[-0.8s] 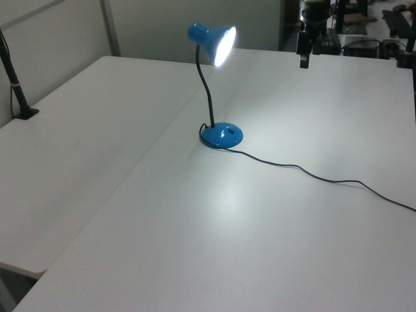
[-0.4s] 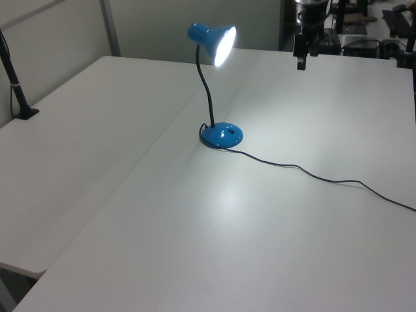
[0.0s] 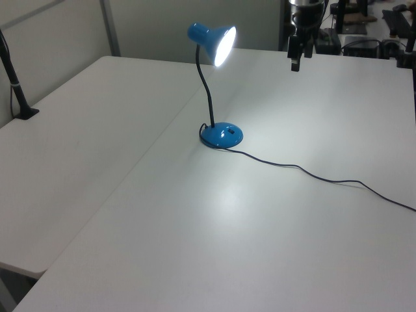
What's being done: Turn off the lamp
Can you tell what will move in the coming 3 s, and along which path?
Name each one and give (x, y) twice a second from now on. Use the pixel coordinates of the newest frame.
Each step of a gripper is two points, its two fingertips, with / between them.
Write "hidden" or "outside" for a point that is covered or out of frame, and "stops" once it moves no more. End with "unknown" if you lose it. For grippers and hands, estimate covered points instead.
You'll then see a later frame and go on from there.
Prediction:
robot gripper: (295, 71)/(307, 57) (263, 96)/(267, 90) (243, 110)/(246, 107) (236, 123)/(239, 120) (231, 131)/(233, 129) (231, 134)/(233, 131) (242, 134)/(243, 130)

